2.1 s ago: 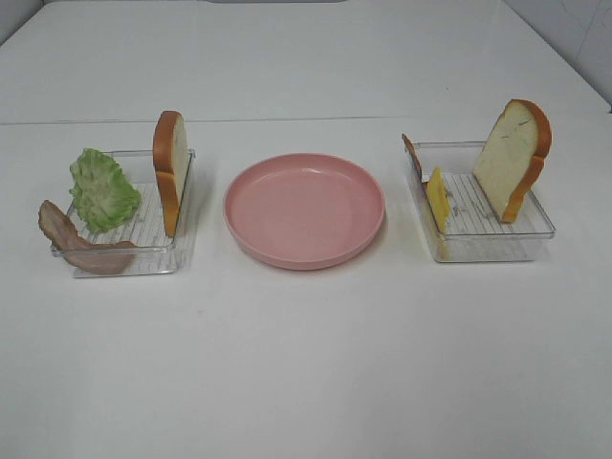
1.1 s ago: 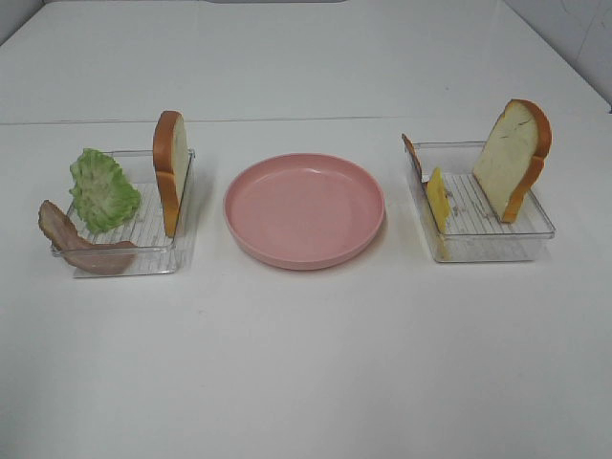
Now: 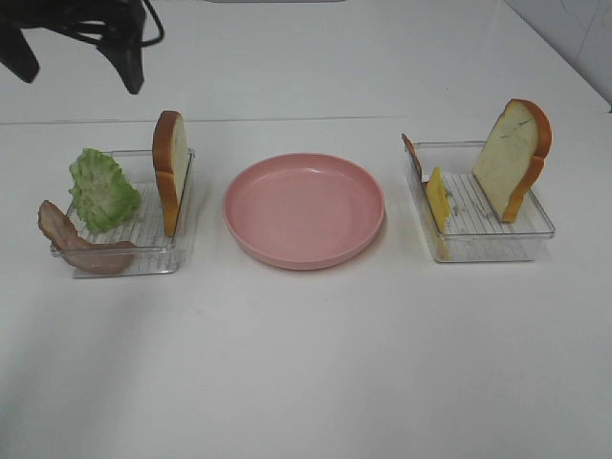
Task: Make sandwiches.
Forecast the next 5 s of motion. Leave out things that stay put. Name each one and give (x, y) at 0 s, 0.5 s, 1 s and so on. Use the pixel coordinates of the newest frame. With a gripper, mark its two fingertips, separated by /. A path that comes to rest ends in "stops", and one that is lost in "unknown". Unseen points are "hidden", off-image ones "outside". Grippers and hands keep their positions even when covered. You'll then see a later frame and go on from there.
white bread slice: (170, 173) (170, 173) (170, 173) (169, 173) (165, 173) (161, 172) (206, 120) (269, 111) (316, 169) (323, 189) (313, 203)
left gripper: (31, 81)/(135, 94) (93, 124)/(187, 137) (122, 153)/(209, 164) (137, 154)/(217, 163) (140, 151)/(198, 159) (143, 148)/(180, 155) (185, 93)/(215, 99) (243, 86)/(273, 89) (292, 151)/(319, 151) (291, 175)/(330, 173) (248, 178)/(312, 174)

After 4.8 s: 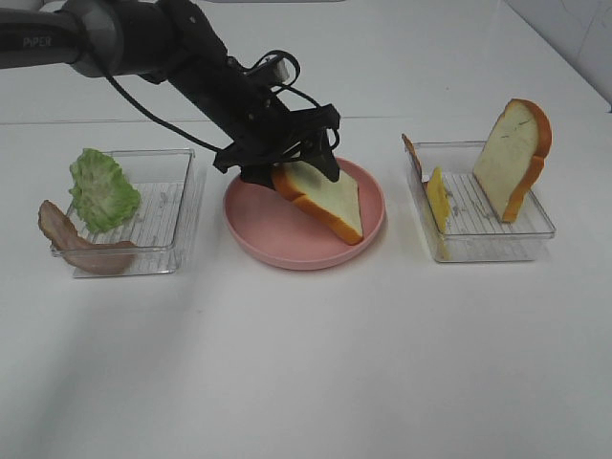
white bread slice: (320, 198) (301, 210) stops
green lettuce leaf: (102, 191) (102, 191) (102, 191) (102, 191) (102, 191) (102, 191) (102, 191) (101, 190) (98, 174) (169, 79) (284, 80)
left gripper: (274, 188)/(336, 181) (208, 162)/(276, 164) (98, 116)/(175, 117) (29, 104)/(108, 106) (27, 142)/(102, 146) (38, 178)/(110, 183) (50, 180)/(100, 184) (74, 183)/(80, 183) (76, 164)/(83, 164) (148, 70)/(155, 70) (259, 70)/(266, 70)

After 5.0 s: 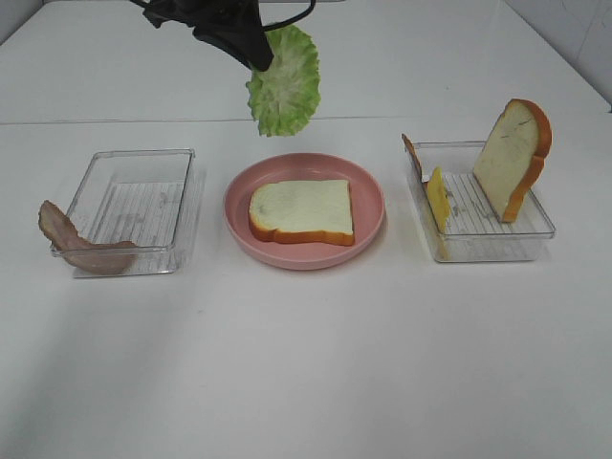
green lettuce leaf: (284, 80) (336, 158) (328, 186) (322, 200) (317, 197) (306, 200) (299, 202) stops
left gripper: (259, 70)/(266, 70) (318, 147)/(325, 147) (310, 175)/(317, 174) (302, 189)/(309, 188) (286, 180)/(305, 182) (256, 167)/(308, 177) (182, 141)/(262, 153) (43, 93)/(143, 104) (3, 138)/(90, 149) (0, 200)/(82, 211) (1, 214)/(94, 221)

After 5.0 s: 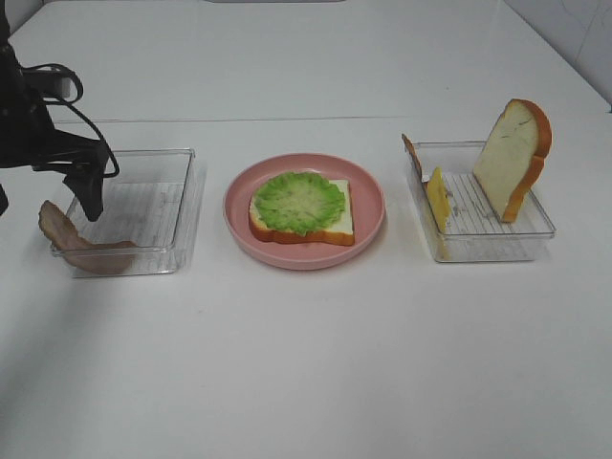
bacon strip: (81, 246) (81, 246) (81, 246) (81, 246) (88, 227) (145, 131) (239, 108) (340, 149) (343, 176) (325, 180) (316, 184)
left gripper: (1, 214)/(94, 221) (9, 224)/(99, 228) (24, 226)/(86, 229) (50, 227)/(67, 228) (59, 203)/(66, 203) (118, 103)/(126, 103) (225, 84)/(232, 84) (336, 130)/(342, 129) (327, 158)/(334, 158) (297, 164)/(303, 164) (277, 161)/(300, 163)

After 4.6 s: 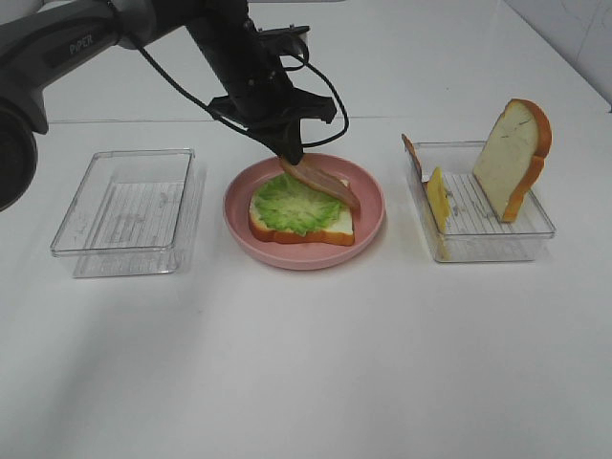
bacon strip: (320, 180) (315, 185) (309, 190) (305, 194) stops
left gripper: (291, 164)/(296, 164) (273, 161)/(301, 163) (256, 158)/(305, 163) (230, 137)/(300, 144) (173, 42)/(253, 53) (29, 51)/(43, 60) outside outside outside outside outside

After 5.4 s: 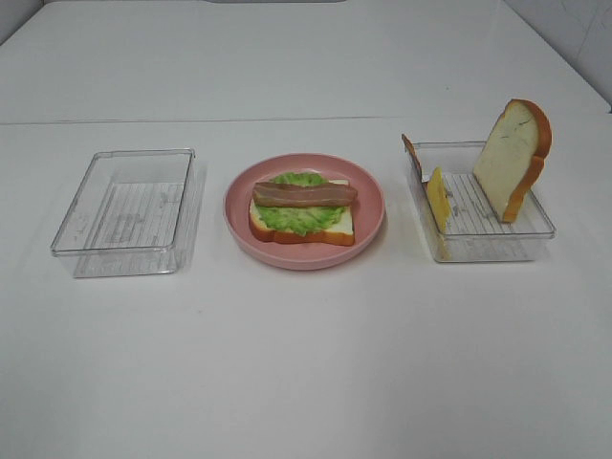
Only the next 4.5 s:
bacon strip: (414, 161) (414, 161) (414, 161) (414, 161) (414, 161) (414, 161) (414, 161) (414, 161) (417, 164) (409, 102)
right gripper: outside (518, 53)/(585, 60) (394, 83)/(476, 88) (382, 127)/(458, 131) (374, 157)/(447, 160) (377, 163)/(443, 165) (386, 163)/(433, 165) (394, 164)/(424, 164) (410, 164)/(415, 164) (416, 84)/(422, 84)

